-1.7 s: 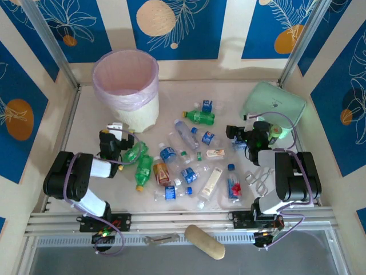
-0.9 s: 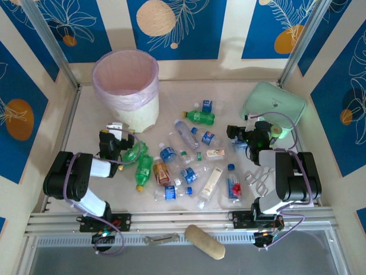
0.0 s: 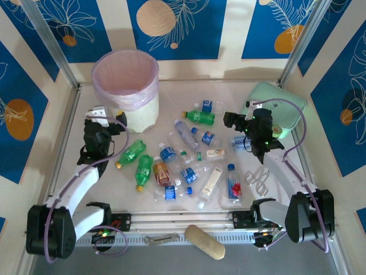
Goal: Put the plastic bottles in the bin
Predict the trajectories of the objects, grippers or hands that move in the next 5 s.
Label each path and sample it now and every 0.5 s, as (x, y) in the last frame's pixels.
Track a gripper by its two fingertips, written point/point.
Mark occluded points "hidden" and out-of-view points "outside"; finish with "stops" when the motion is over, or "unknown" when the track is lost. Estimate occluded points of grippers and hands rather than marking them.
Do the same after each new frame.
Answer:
green soda bottle with yellow cap: (132, 153) (132, 153) (132, 153) (135, 155) (135, 154) (134, 153) (133, 154) (138, 144) (136, 115) (131, 81) (127, 54)
green soda bottle with yellow cap: (144, 171) (144, 171) (144, 171) (142, 174) (140, 178) stops
robot's left gripper: (97, 113)/(118, 109) (108, 141)/(127, 136) (115, 148)/(133, 143) (126, 148)/(145, 148) (128, 147)/(145, 149) (126, 148)/(143, 150) (129, 148)/(140, 149) (130, 138)/(141, 140) (155, 111)/(165, 114) (140, 57)/(152, 60) (119, 47)/(131, 49)
robot's right gripper: (232, 113)/(252, 116) (223, 121)/(242, 127) (222, 121)/(240, 127) (222, 120)/(240, 127) (223, 120)/(241, 127) (223, 121)/(241, 127) (225, 121)/(243, 128) (225, 121)/(243, 128) (223, 121)/(241, 128) (212, 125)/(227, 131) (210, 128)/(225, 132)

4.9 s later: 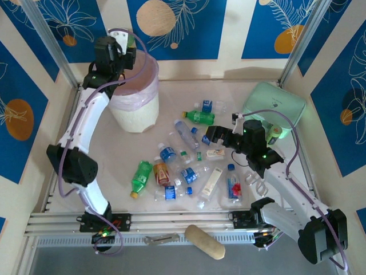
green soda bottle with yellow cap: (141, 178) (141, 178) (141, 178) (141, 178) (141, 178) (142, 178) (142, 178) (143, 172) (147, 140) (152, 92) (132, 71)
robot's left gripper: (117, 45)/(130, 46) (124, 63)/(137, 65) (121, 65)/(141, 68) (117, 72)/(140, 78) (124, 144)/(143, 148) (129, 172)/(147, 172) (137, 172)/(152, 173) (139, 170)/(150, 171) (143, 133)/(154, 134) (146, 76)/(158, 78) (123, 54)/(136, 55)
robot's right gripper: (210, 128)/(224, 132) (211, 129)/(226, 133) (209, 130)/(225, 134) (207, 129)/(222, 133) (205, 129)/(220, 135) (205, 128)/(220, 133) (203, 127)/(218, 133) (203, 128)/(219, 134) (203, 128)/(218, 134) (196, 134)/(210, 135) (195, 136)/(208, 136)

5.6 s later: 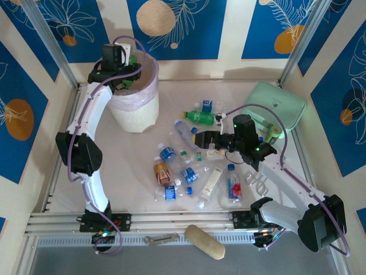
bottle with amber and red label: (162, 172) (162, 172) (162, 172) (162, 172) (162, 172) (162, 172) (162, 172) (160, 171) (162, 135) (163, 99) (133, 62)
robot's left gripper: (121, 65)/(136, 66) (118, 63)/(140, 65) (109, 58)/(133, 60) (139, 122)/(157, 127) (150, 167)/(167, 171) (150, 172)/(169, 173) (151, 170)/(169, 171) (152, 167)/(164, 168) (148, 145)/(160, 147) (159, 94)/(172, 99) (127, 56)/(141, 59)
robot's right gripper: (195, 136)/(208, 136) (198, 134)/(213, 136) (203, 132)/(218, 134) (209, 132)/(225, 137) (212, 133)/(227, 141) (213, 136)/(228, 144) (213, 137)/(228, 144) (211, 134)/(226, 142) (208, 132)/(224, 139) stops

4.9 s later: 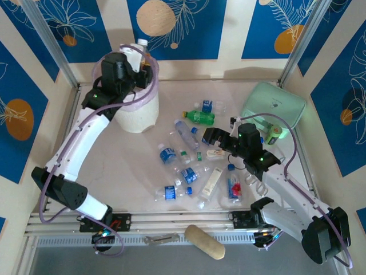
bottle with amber and red label: (140, 65) (124, 66) hidden hidden hidden hidden hidden hidden hidden hidden hidden
clear bottle with blue label and blue cap: (172, 192) (172, 192) (172, 192) (172, 192) (172, 192) (172, 192) (172, 192) (172, 192) (177, 168) (187, 133) (191, 129)
robot's left gripper: (134, 61)/(148, 64) (116, 65)/(128, 65) (116, 71)/(137, 70) (122, 76)/(141, 75) (122, 125)/(140, 123) (116, 135)/(131, 127) (114, 135)/(128, 127) (114, 136)/(128, 127) (113, 133)/(127, 125) (140, 132)/(152, 127) (176, 142)/(187, 143)
robot's right gripper: (208, 130)/(223, 136) (209, 131)/(223, 137) (206, 133)/(221, 138) (173, 149)/(187, 140) (161, 183)/(170, 165) (157, 199)/(160, 177) (160, 198)/(161, 178) (161, 195)/(161, 181) (155, 167)/(161, 156) (184, 118)/(195, 119) (190, 113)/(200, 117)

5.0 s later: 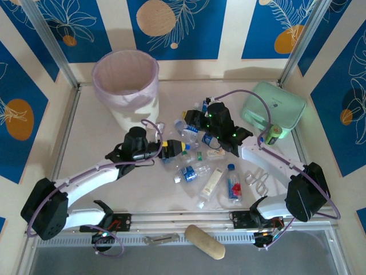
clear bottle with blue label and blue cap: (191, 129) (188, 131) (181, 129) (173, 126) (165, 124) (142, 63) (126, 52) (128, 68) hidden hidden hidden
robot's left gripper: (174, 143)/(185, 143) (186, 140)/(195, 141) (187, 137)/(195, 138) (187, 137)/(193, 138) (165, 130)/(172, 130) (141, 68)/(150, 69) (122, 57)/(132, 57) (123, 75)/(135, 75) (116, 71)/(137, 70) (114, 107)/(132, 104) (113, 143)/(128, 134)
robot's right gripper: (191, 113)/(201, 116) (187, 115)/(197, 118) (186, 115)/(196, 119) (185, 114)/(200, 120) (215, 107)/(229, 116) (216, 122)/(231, 132) (212, 125)/(227, 134) (209, 127)/(225, 135) (194, 124)/(211, 129) (159, 140)/(176, 133) (154, 155)/(170, 143)

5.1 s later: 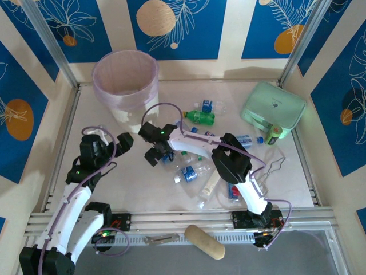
clear bottle with blue label and white cap: (169, 158) (169, 158) (168, 159) (168, 159) (177, 143) (193, 134) (196, 133) (193, 133) (188, 132) (179, 121) (148, 63)
robot's left gripper: (112, 143)/(128, 134) (113, 141)/(127, 132) (113, 141)/(127, 132) (113, 142)/(127, 132) (116, 142)/(130, 133) (151, 145)/(165, 142) (183, 144)/(197, 146) (187, 142)/(200, 145) (188, 141)/(197, 144) (176, 133)/(185, 135) (144, 74)/(157, 76)
robot's right gripper: (156, 157)/(171, 144) (159, 156)/(171, 144) (160, 160)/(171, 148) (162, 161)/(171, 153) (162, 141)/(173, 136) (190, 127)/(201, 130) (193, 123)/(202, 128) (188, 124)/(197, 129) (186, 123)/(198, 129) (206, 111)/(219, 120) (212, 119)/(224, 129)

